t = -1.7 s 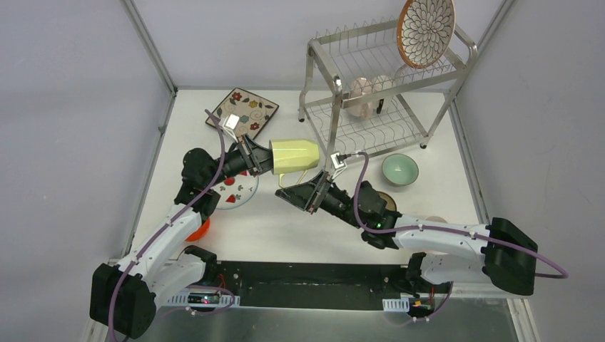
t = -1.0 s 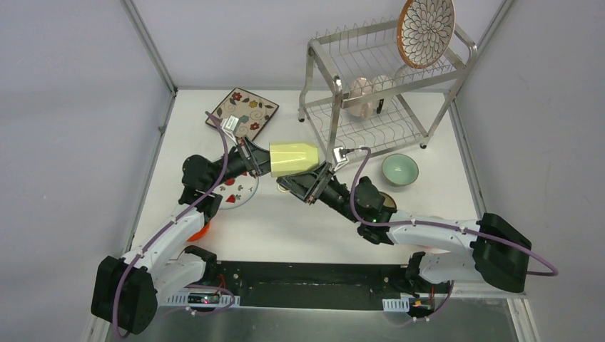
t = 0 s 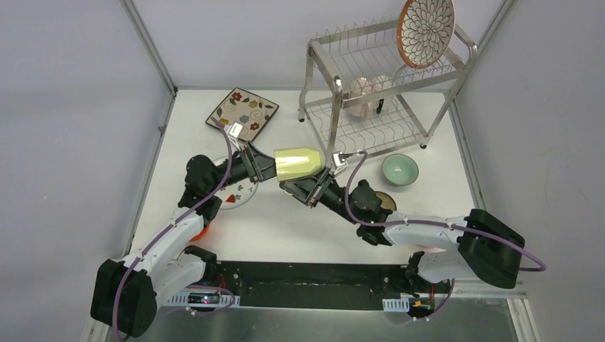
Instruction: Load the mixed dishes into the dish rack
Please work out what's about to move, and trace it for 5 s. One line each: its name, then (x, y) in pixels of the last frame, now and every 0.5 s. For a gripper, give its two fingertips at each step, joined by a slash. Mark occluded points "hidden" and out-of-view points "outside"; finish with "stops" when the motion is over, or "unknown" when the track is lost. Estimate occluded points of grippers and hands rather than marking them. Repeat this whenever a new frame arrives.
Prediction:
yellow mug: (298, 165) (332, 175) (362, 174) (373, 160) (378, 143) (372, 130) (369, 123) (363, 117) (357, 115) (352, 113) (352, 113)
robot's left gripper: (286, 166)/(288, 163) (279, 169)/(288, 170) (263, 172)/(280, 178) (254, 175)/(274, 183) stops
robot's right gripper: (281, 182)/(282, 183) (311, 196)/(312, 197) (348, 189)/(350, 189) (372, 172)/(375, 173) (373, 162)/(376, 162) (371, 147)/(374, 147) (371, 141)/(374, 141) (367, 135)/(370, 135) (358, 131)/(361, 130) (351, 129)/(354, 129) (350, 127)/(358, 126)

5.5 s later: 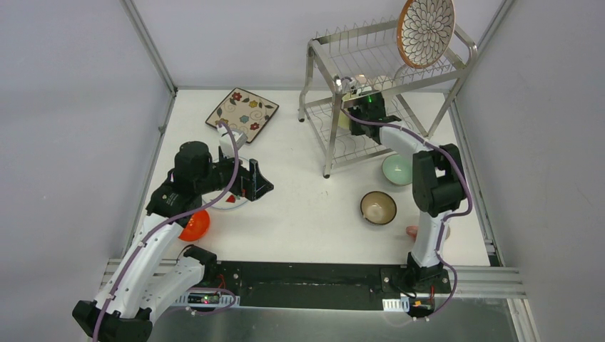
yellow mug: (352, 111) (349, 105) (346, 100) stops
robot's left gripper: (253, 174)/(273, 184) (253, 175)/(273, 184) (252, 174)/(273, 183) (252, 174)/(273, 183) (252, 176)/(273, 185) (250, 175)/(271, 184) (249, 176)/(270, 184) (244, 177)/(267, 183) (238, 180)/(263, 181) (237, 186)/(263, 183) (254, 178)/(277, 178)
robot's right gripper: (352, 127)/(355, 127) (347, 121)/(350, 121) (344, 115)/(348, 115) (343, 117)/(350, 116) (345, 125)/(354, 124) (340, 143)/(348, 144) (340, 152)/(346, 157) (349, 166)/(355, 172) (365, 173)/(374, 179) (374, 180)/(384, 186) (383, 189)/(392, 197)

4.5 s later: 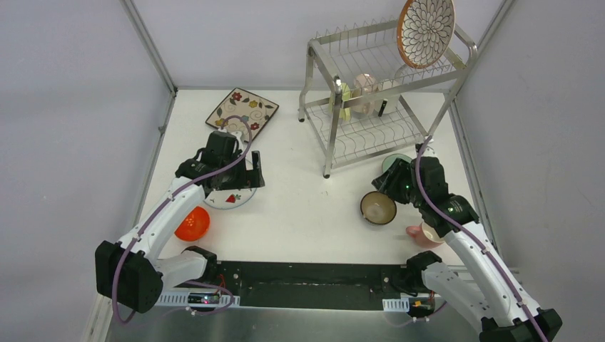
salmon pink mug: (431, 231) (431, 231) (431, 231) (431, 231) (431, 231) (431, 231) (431, 231) (437, 220) (403, 208) (367, 204) (334, 207)
robot's left gripper: (237, 186)/(263, 183) (255, 178)/(277, 178) (258, 177)/(279, 180) (255, 180)/(276, 185) (255, 181)/(275, 187) (254, 181)/(275, 186) (254, 181)/(275, 186) (253, 181)/(274, 186) (244, 175)/(267, 180) (240, 175)/(264, 180) (239, 178)/(262, 182)
robot's right gripper: (374, 181)/(384, 186) (384, 190)/(393, 198) (410, 197)/(417, 210) (435, 200)/(442, 217) (433, 202)/(440, 219) (429, 206)/(434, 222) (431, 216)/(431, 216) (439, 204)/(439, 204) (404, 189)/(404, 189) (353, 190)/(353, 190) (319, 203)/(319, 203)

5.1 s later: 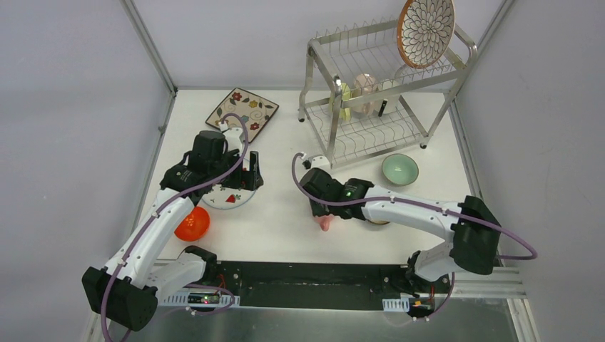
salmon pink mug: (324, 208) (323, 208) (322, 209) (322, 209) (322, 209) (320, 209) (314, 207) (304, 193) (295, 176) (297, 168) (297, 167)
robot's left gripper: (239, 178)/(262, 182) (247, 182)/(269, 184) (269, 187)/(285, 185) (290, 198)/(305, 198) (300, 201)/(313, 201) (305, 203)/(314, 203) (306, 207)/(306, 207) (293, 190)/(293, 190) (284, 174)/(285, 174) (288, 168)/(288, 167) (288, 164)/(288, 164)
robot's right gripper: (314, 205)/(315, 205) (301, 202)/(316, 197) (318, 195)/(346, 192) (352, 193)/(378, 199) (352, 198)/(379, 204) (352, 198)/(378, 204) (345, 201)/(370, 205) (325, 205)/(348, 207) (306, 200)/(321, 199) (284, 199)/(290, 200) (283, 188)/(285, 189)

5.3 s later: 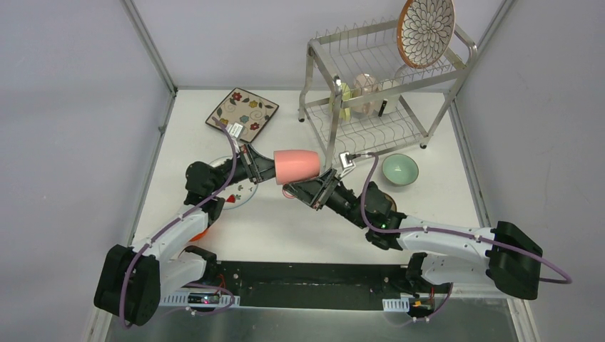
salmon pink mug: (297, 168) (296, 168) (298, 168) (311, 167) (330, 173) (350, 164) (361, 154) (366, 146) (365, 139) (363, 133) (358, 129)
robot's left gripper: (288, 165)/(288, 165) (288, 166)/(288, 166) (287, 166)/(287, 166) (284, 171)/(286, 172) (266, 163)/(279, 175) (253, 168)/(272, 179) (248, 170)/(268, 182) stops
robot's right gripper: (285, 184)/(286, 186) (285, 183)/(285, 185) (280, 185)/(280, 186) (290, 189)/(290, 190) (312, 190)/(313, 191) (345, 177)/(348, 178) (365, 167)/(367, 167) (366, 161)/(369, 161) (367, 153)/(370, 153) (366, 147)/(368, 146) (360, 142)/(363, 141)

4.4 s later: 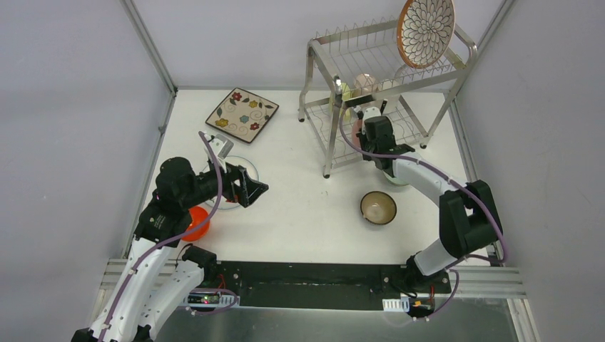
salmon pink mug: (364, 134) (359, 129) (352, 127) (351, 127) (349, 126) (348, 125) (341, 122) (337, 122) stops
robot's right gripper: (367, 148)/(370, 147) (362, 143)/(364, 142) (354, 143)/(356, 142) (350, 141)/(357, 139) (354, 140)/(359, 139) (352, 140)/(354, 139) (343, 133)/(345, 133) (338, 134)/(345, 132) (343, 143)/(353, 141) (343, 141)/(348, 141) (339, 137)/(344, 136)

